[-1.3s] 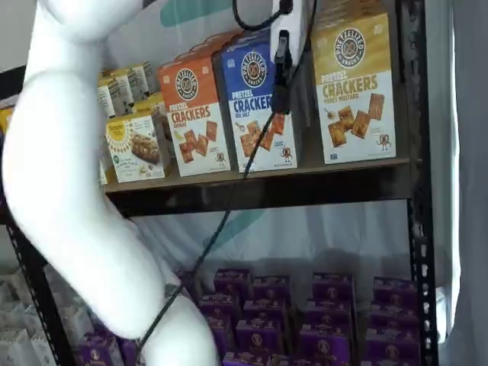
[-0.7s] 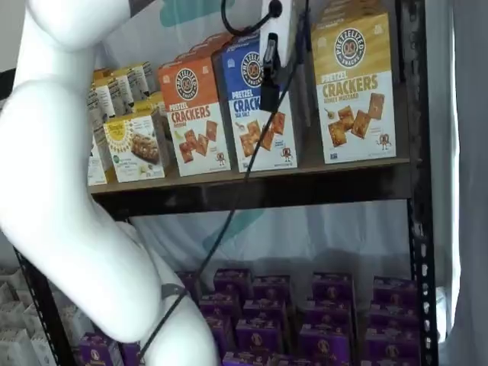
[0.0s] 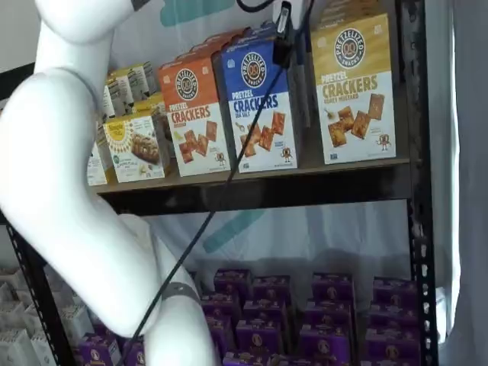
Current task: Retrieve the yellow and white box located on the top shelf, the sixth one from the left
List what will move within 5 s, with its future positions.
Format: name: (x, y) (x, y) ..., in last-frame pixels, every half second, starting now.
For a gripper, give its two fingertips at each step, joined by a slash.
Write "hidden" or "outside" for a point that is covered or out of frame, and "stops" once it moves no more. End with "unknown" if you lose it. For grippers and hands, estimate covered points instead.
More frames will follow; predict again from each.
gripper: (283, 61)/(295, 20) (306, 51)/(313, 7) (321, 54)/(325, 15) (328, 52)/(331, 15) (333, 54)/(335, 24) (334, 55)/(336, 30) (335, 59)/(337, 37) (335, 59)/(336, 38) (334, 56)/(335, 39) (334, 55)/(335, 41) (330, 49)/(331, 34)

